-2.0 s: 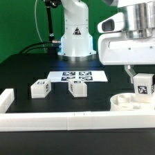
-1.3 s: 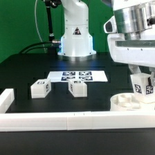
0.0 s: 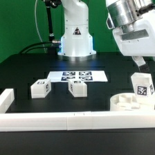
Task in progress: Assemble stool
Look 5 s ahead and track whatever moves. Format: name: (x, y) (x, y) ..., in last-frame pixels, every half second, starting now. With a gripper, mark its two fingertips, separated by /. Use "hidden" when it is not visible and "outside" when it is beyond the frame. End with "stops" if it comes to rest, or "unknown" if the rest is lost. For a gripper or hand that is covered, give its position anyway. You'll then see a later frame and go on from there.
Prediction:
white tagged stool leg: (143, 89) (143, 89) (143, 89) (143, 89) (143, 89) (142, 90) (144, 90) (145, 90) (146, 89) (147, 89) (148, 89)
gripper: (146, 73)/outside (139, 73)/outside (133, 72)/outside (136, 74)/outside (136, 79)/(150, 70) (137, 89)/(143, 81) (136, 87)/(146, 83) (137, 86)/(153, 84) (139, 84)/(154, 84) (147, 83)/outside (150, 82)/outside

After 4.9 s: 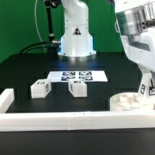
round white stool seat: (132, 105) (129, 99) (128, 100) (128, 101) (127, 101) (127, 102) (127, 102) (127, 102) (128, 101) (129, 101) (129, 101)
white tagged stool leg: (148, 88) (148, 91) (146, 89) (145, 88) (145, 88) (145, 88) (145, 88) (145, 88) (144, 88) (143, 89) (139, 90)
gripper: (150, 82)/outside outside/(154, 88) outside outside outside (142, 68)/outside (137, 73)/outside (137, 80)/outside (137, 86)/(149, 77) (137, 83)/(147, 80) (130, 84)/(145, 82)

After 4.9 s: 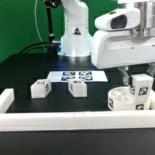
round white stool seat: (129, 101) (130, 102) (130, 103) stops
white tagged stool leg: (140, 90) (135, 90) (130, 91) (125, 92) stops
gripper: (131, 84)/(145, 82) (123, 84)/(138, 85) (118, 83)/(138, 86) (110, 66)/(139, 67) (109, 67)/(138, 68) (94, 70)/(124, 68) (86, 75)/(114, 71) (72, 78)/(97, 74) (67, 78)/(91, 74) (67, 79)/(91, 77) (66, 84)/(89, 82)

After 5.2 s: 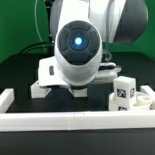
white tagged stool leg: (77, 88) (78, 88) (78, 86) (84, 75) (98, 63) (118, 49) (130, 52) (136, 60) (141, 68) (145, 76) (147, 79)
gripper: (66, 86)/(89, 83) (72, 85)/(83, 84) (72, 85)/(83, 84) (79, 66)/(91, 64) (94, 56)/(106, 54) (113, 43)/(127, 41) (123, 49)/(137, 48) (131, 58)/(144, 57) (139, 61)/(150, 61) (139, 70)/(149, 71) (143, 72)/(153, 73)

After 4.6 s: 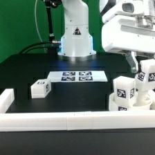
white tagged stool leg: (146, 77) (147, 79) (148, 81) (148, 85) stops
gripper: (139, 71)/(150, 72) (143, 72)/(154, 73) (141, 76)/(152, 77) (141, 80)/(151, 81) (136, 80)/outside (138, 75)/outside (136, 51)/outside (130, 57)/(152, 57) (130, 57)/(152, 57) (124, 58)/(146, 57) (126, 57)/(148, 55)

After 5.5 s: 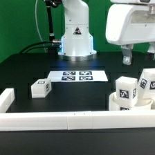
round white stool seat: (131, 103) (131, 103) (131, 103) (131, 103) (131, 103) (125, 101) (125, 101) (128, 103) (131, 105) (132, 105) (132, 105)
white tagged stool leg: (127, 92) (127, 92) (127, 92) (127, 92) (127, 92) (116, 89) (111, 87) (111, 86) (114, 86) (114, 87) (115, 88)
white tagged stool leg: (148, 85) (148, 85) (148, 85) (148, 85) (149, 84) (143, 84) (142, 86) (140, 88) (139, 90) (140, 91) (140, 91)
gripper: (131, 64)/(147, 60) (144, 67)/(147, 63) (145, 69)/(140, 63) (152, 79)/(142, 72) (148, 78)/(143, 74) (139, 76)/(142, 74) (134, 77)/(147, 77) (133, 77)/(148, 79) (137, 80)/(150, 84) (139, 80)/(148, 85) (149, 82)/(147, 86)

